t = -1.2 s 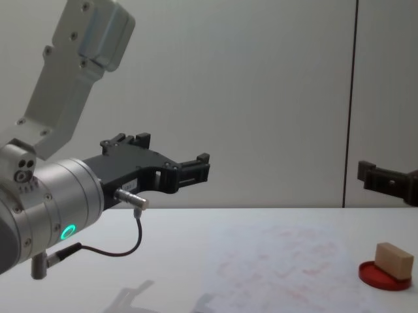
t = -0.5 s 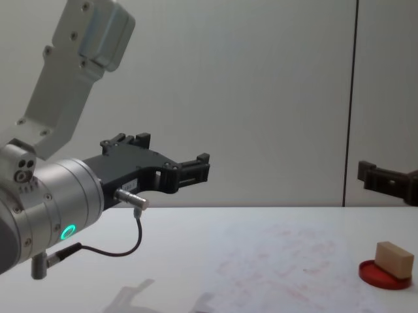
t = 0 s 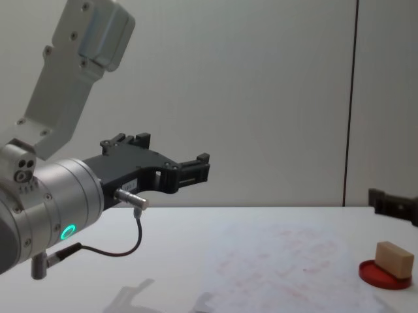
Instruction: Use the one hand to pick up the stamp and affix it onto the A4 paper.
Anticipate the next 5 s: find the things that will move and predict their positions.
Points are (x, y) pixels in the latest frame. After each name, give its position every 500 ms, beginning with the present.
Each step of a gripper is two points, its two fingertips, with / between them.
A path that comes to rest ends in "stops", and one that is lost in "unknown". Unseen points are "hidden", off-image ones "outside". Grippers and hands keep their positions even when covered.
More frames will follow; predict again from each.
wooden block stamp: (394, 261) (394, 261) (394, 261) (394, 261) (393, 261) (388, 250) (355, 240) (305, 237) (270, 244) (259, 263) (259, 271)
right gripper: (372, 197)/(417, 188) (381, 227)/(417, 219) (382, 247)/(417, 239) (379, 258)/(416, 250) (384, 261)/(408, 255) (384, 249)/(402, 245) (351, 239)/(369, 234) (301, 236)/(318, 231) (265, 244)/(282, 237) (254, 263)/(271, 256) (254, 271)/(271, 264)

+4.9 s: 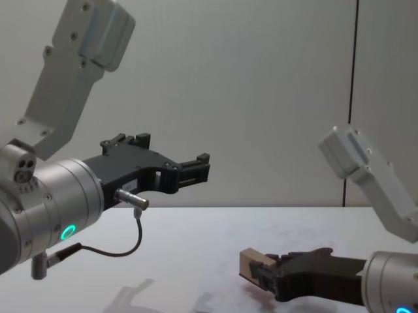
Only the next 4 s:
wooden block stamp: (258, 269) (261, 280) (263, 281) (270, 278) (304, 231) (341, 206) (374, 221) (391, 243) (397, 255)
right gripper: (253, 269)/(270, 262) (255, 279)/(272, 271) (257, 280)/(274, 273) (265, 277)/(281, 270) (300, 230)/(317, 225) (337, 205)/(354, 201) (371, 220)/(388, 216) (386, 242)/(403, 237) (384, 255)/(411, 246)

